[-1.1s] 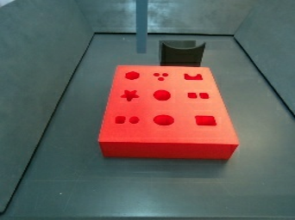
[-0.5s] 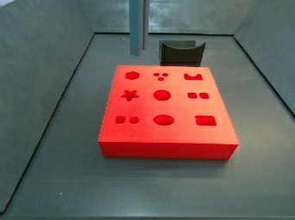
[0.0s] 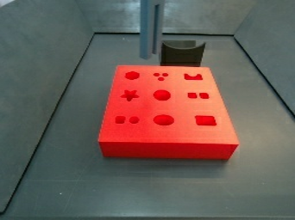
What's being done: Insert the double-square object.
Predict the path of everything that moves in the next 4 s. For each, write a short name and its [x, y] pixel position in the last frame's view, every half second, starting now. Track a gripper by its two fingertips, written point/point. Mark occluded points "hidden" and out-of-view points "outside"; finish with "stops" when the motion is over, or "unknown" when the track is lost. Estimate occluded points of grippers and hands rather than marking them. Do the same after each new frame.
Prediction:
blue double-square peg: [151, 18] [155, 20] [156, 22] [156, 25] [167, 26] [177, 29] [187, 38] [199, 47] [208, 57]
robot gripper: outside outside outside outside outside [186, 9]/[184, 5] [193, 18]/[190, 13] [205, 32]/[201, 26] [214, 46]/[210, 40]

